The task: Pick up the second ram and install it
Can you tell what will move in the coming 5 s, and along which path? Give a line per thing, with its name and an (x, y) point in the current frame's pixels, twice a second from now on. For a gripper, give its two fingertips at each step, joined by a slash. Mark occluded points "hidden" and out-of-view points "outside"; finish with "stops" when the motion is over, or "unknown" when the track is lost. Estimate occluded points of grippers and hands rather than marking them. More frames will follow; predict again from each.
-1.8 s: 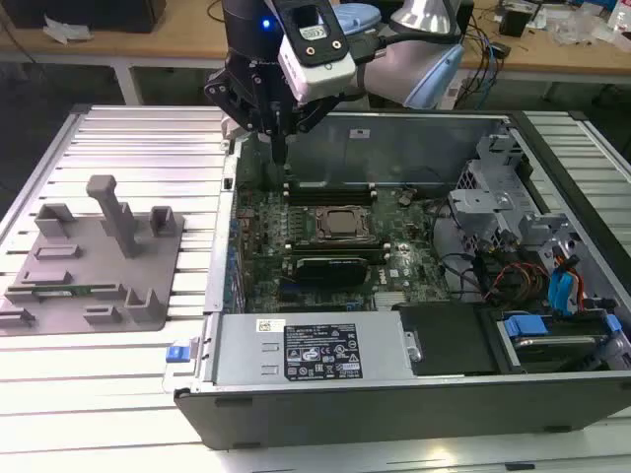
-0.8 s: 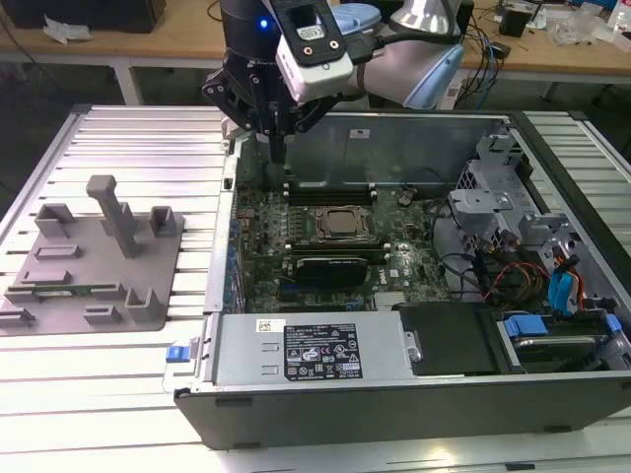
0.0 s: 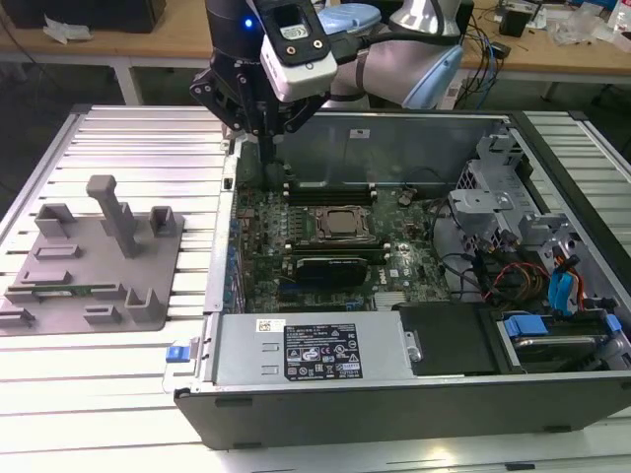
gripper: (258, 182)/(258, 182) (251, 182)/(251, 182) (245, 182)/(245, 182) (240, 182)/(240, 182) (238, 182)/(238, 182) (234, 182)/(234, 182) (228, 182)/(228, 182) (223, 182)/(223, 182) (217, 182)/(217, 182) (210, 182)/(210, 182) (204, 182)/(204, 182)

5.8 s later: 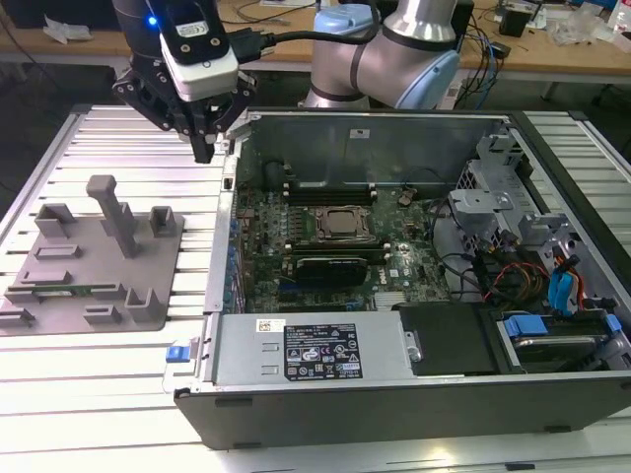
gripper: (192, 182)/(192, 182) (182, 182)/(182, 182) (170, 182)/(170, 182) (158, 184)/(158, 184) (151, 187)/(151, 187) (138, 191)/(138, 191) (129, 194)/(129, 194) (110, 199)/(110, 199) (96, 201)/(96, 201) (81, 203)/(81, 203) (73, 205)/(73, 205)

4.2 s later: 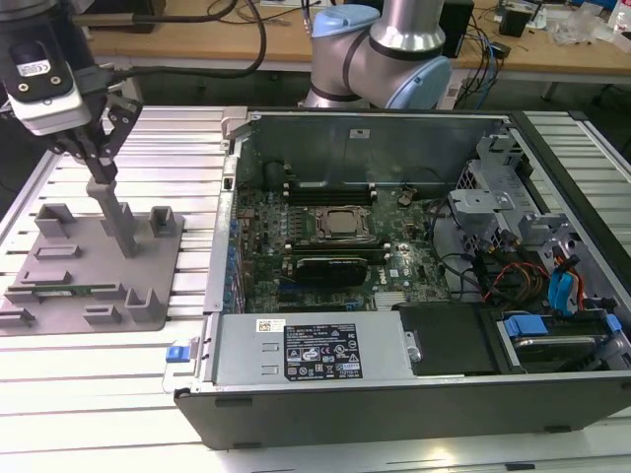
gripper: (90, 202)/(90, 202) (77, 203)/(77, 203) (70, 206)/(70, 206) (59, 209)/(59, 209) (46, 212)/(46, 212) (37, 214)/(37, 214) (24, 223)/(24, 223) (17, 233)/(17, 233) stops

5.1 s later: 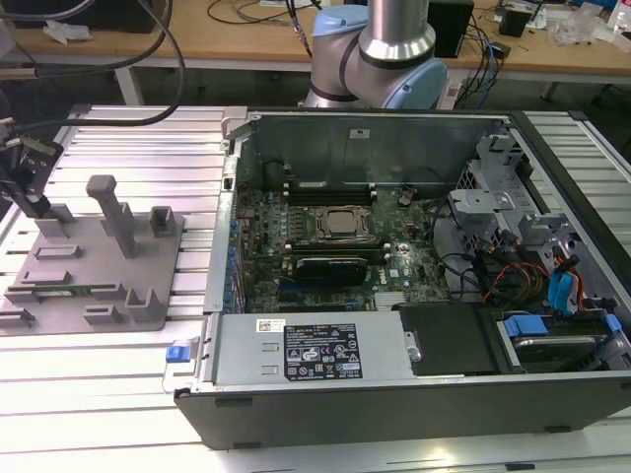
gripper: (16, 237)/(16, 237) (15, 237)/(15, 237) (15, 238)/(15, 238) (15, 240)/(15, 240) (15, 241)/(15, 241) (15, 242)/(15, 242) (15, 244)/(15, 244) (14, 247)/(14, 247) (14, 248)/(14, 248) stops

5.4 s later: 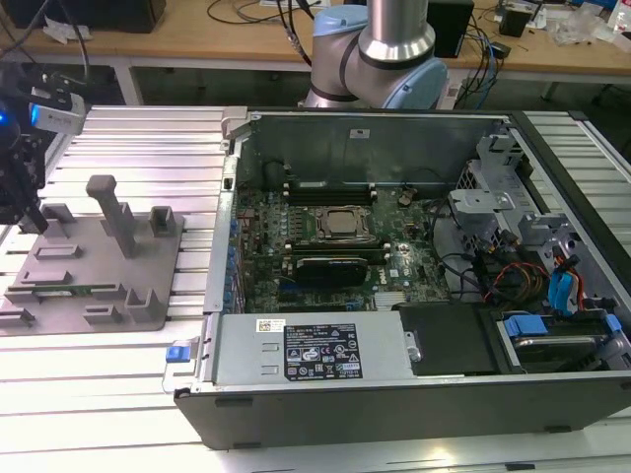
gripper: (13, 254)/(13, 254) (12, 255)/(12, 255) (9, 261)/(9, 261) (10, 270)/(10, 270) (12, 273)/(12, 273) (13, 276)/(13, 276) (14, 281)/(14, 281) (15, 285)/(15, 285) (14, 290)/(14, 290) (15, 294)/(15, 294) (16, 297)/(16, 297)

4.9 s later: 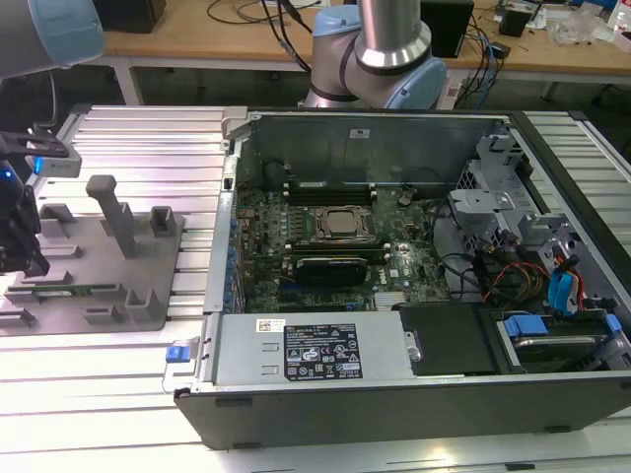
gripper: (16, 297)/(16, 297) (19, 299)/(19, 299) (21, 301)/(21, 301) (21, 304)/(21, 304) (22, 305)/(22, 305) (23, 305)/(22, 307) (26, 298)/(20, 315) (29, 303)/(24, 320) stops

